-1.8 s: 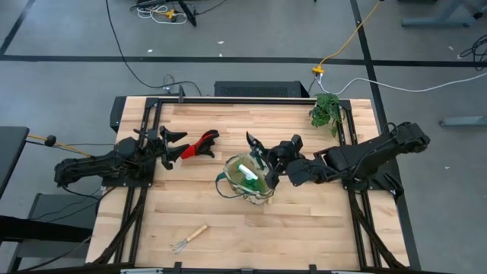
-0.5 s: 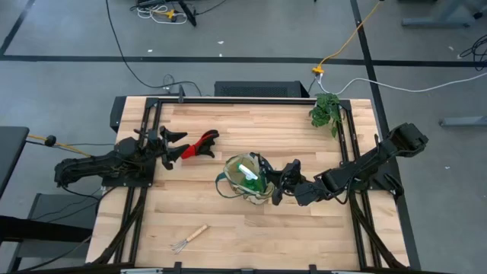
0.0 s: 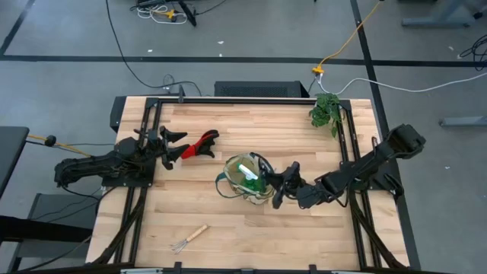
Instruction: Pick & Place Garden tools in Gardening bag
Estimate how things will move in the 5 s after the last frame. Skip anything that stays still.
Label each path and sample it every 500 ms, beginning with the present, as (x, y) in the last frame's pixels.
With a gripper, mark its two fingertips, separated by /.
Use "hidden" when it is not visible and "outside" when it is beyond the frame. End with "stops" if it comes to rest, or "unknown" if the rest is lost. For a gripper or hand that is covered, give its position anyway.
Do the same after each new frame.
robot's right gripper: (264, 176)/(265, 175) (260, 178)/(261, 177) (260, 179)/(262, 176) (260, 179)/(262, 176) (260, 180)/(261, 177) (259, 181)/(262, 176) (261, 175)/(264, 171) (274, 180)/(276, 177) (281, 190)/(283, 187) (275, 196)/(278, 193) (272, 199)/(276, 195)

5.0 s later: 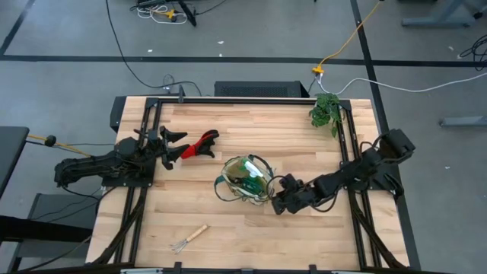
wooden-handled hand fork: (271, 186) (271, 186) (271, 186) (271, 185) (271, 184) (272, 172) (272, 159) (263, 147) (254, 158) (252, 172) (251, 177)
robot's right gripper: (272, 199)/(276, 195) (269, 199)/(274, 195) (267, 200)/(272, 197) (272, 200)/(275, 198) (273, 198)/(274, 198) (278, 186)/(279, 185) (276, 168)/(278, 167) (268, 159)/(268, 158) (259, 176)/(260, 175) (258, 189)/(258, 187) (259, 190)/(259, 189)

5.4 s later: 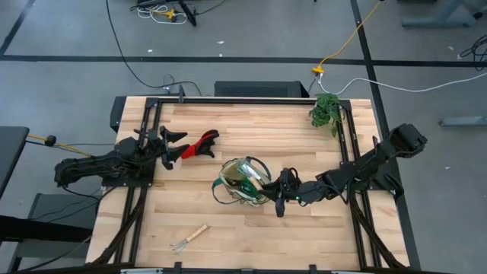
wooden-handled hand fork: (250, 177) (243, 186) (243, 184) (248, 190) stops
robot's left gripper: (187, 134)/(190, 145) (187, 134)/(190, 145) (187, 134)/(190, 145) (187, 134)/(190, 145) (187, 134)/(190, 145) (187, 134)/(189, 144) (187, 134)/(189, 145) (187, 134)/(189, 145) (191, 150)/(189, 161) (191, 177)/(189, 186) (194, 197)/(194, 209)
robot's right gripper: (259, 191)/(260, 188) (259, 191)/(260, 187) (259, 189)/(260, 186) (258, 189)/(260, 183) (259, 193)/(260, 187) (266, 203)/(267, 199) (262, 201)/(263, 198) (259, 199)/(261, 195) stops

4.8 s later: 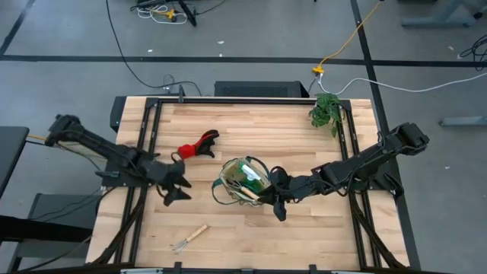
wooden-handled hand rake: (190, 239) (190, 239) (190, 239) (189, 238) (188, 237) hidden hidden hidden hidden (235, 182) (243, 180)
robot's left gripper: (192, 187)/(192, 198) (195, 213)/(197, 226) (187, 226)/(192, 239) (187, 228)/(192, 241) (186, 230)/(191, 240) (186, 232)/(188, 235) (183, 220)/(184, 223) (208, 185)/(208, 189) (233, 185)/(232, 189) (243, 183)/(242, 187) (246, 179)/(245, 183)
robot's right gripper: (258, 200)/(259, 195) (259, 202)/(259, 197) (259, 203)/(259, 198) (259, 204)/(260, 199) (260, 205)/(260, 200) (260, 205)/(260, 200) (260, 205)/(260, 200) (260, 205)/(260, 200) (262, 205)/(262, 199) (264, 202)/(265, 197) (269, 193)/(271, 189)

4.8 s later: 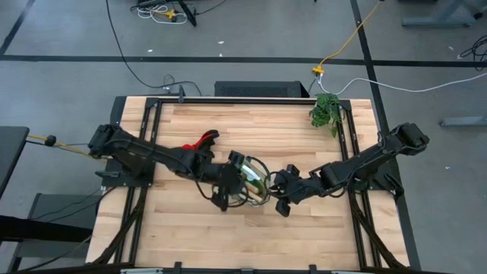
robot's left gripper: (245, 180)/(244, 184) (244, 180)/(242, 183) (242, 178)/(240, 183) (243, 177)/(240, 185) (234, 158)/(233, 167) (202, 131)/(204, 140) (188, 126)/(190, 134) (186, 133)/(187, 141) (189, 143)/(190, 150) (192, 151)/(194, 158) (194, 152)/(196, 158)
robot's right gripper: (269, 194)/(270, 189) (269, 193)/(270, 190) (271, 188)/(272, 186) (271, 188)/(272, 186) (271, 188)/(272, 186) (271, 187)/(272, 184) (271, 185)/(272, 182) (270, 184)/(271, 182) (269, 163)/(270, 160) (273, 96)/(275, 95) (275, 98)/(277, 96)

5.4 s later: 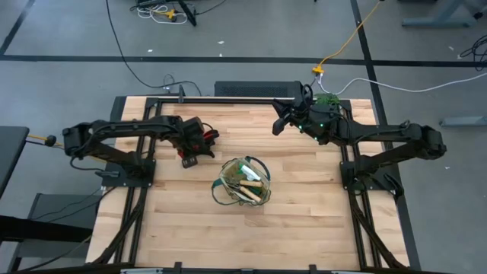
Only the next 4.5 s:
red and black glove: (199, 145) (199, 145) (198, 145) (198, 146) (199, 144) (203, 135) (208, 134) (216, 150) (231, 165) (242, 172)
robot's left gripper: (194, 149)/(196, 156) (192, 143)/(195, 154) (191, 145)/(194, 157) (195, 149)/(196, 154) (198, 149)/(199, 151) (203, 143)/(204, 145) (207, 141)/(207, 144) (213, 157)/(212, 160) (229, 173)/(228, 175) (239, 179)/(237, 182)
robot's right gripper: (272, 101)/(274, 100) (272, 103)/(274, 102) (271, 105)/(273, 104) (271, 106)/(273, 105) (269, 111)/(271, 109) (260, 124)/(261, 122) stops

